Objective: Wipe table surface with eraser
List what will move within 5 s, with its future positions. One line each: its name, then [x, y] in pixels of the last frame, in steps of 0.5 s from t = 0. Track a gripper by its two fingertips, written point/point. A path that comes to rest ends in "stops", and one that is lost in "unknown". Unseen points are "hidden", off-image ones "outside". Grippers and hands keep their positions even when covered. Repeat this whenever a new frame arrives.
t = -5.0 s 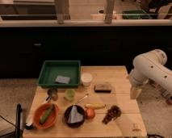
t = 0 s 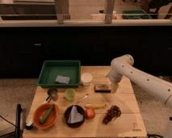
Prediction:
robot's right gripper: [113, 93]/[106, 79] [113, 94]/[106, 80] [113, 94]/[105, 80] [114, 95]/[105, 81] [112, 94]/[105, 80] [109, 94]/[104, 80] [107, 95]/[102, 80] [105, 95]/[100, 81] [104, 95]/[101, 83] [103, 92]/[102, 87] [103, 90]/[103, 89]

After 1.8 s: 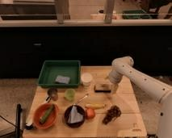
black and grey eraser: [103, 88] [103, 88] [103, 88] [103, 88] [103, 88] [103, 89] [103, 89] [104, 89] [106, 89] [107, 89] [107, 89]
robot's right gripper: [113, 94]/[106, 80] [110, 94]/[104, 80] [107, 94]/[102, 80] [105, 95]/[101, 81] [105, 95]/[100, 82] [103, 93]/[101, 85] [103, 90]/[102, 89] [103, 89]/[103, 89] [106, 89]/[106, 88] [107, 90]/[107, 89] [107, 89]/[107, 88]

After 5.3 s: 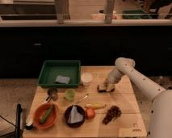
black and grey eraser: [106, 88] [104, 92] [108, 95] [110, 91] [105, 90] [102, 93] [107, 95] [110, 92] [109, 90] [105, 91] [101, 93]
robot's right gripper: [106, 88]/[105, 87] [103, 93]/[102, 92] [108, 95]/[108, 94] [109, 91]/[109, 90] [105, 90]/[104, 89] [101, 94]/[100, 93] [108, 95]/[108, 94] [110, 93]/[109, 92] [108, 90]/[108, 89] [104, 90]/[104, 90] [100, 93]/[99, 92]

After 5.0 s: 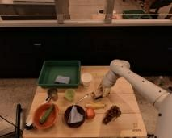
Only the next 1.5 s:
black and grey eraser: [101, 93] [106, 96] [106, 92] [106, 89]
robot's right gripper: [100, 93]/[99, 92] [105, 95]/[105, 94] [109, 92]/[108, 91] [106, 88]/[105, 88]

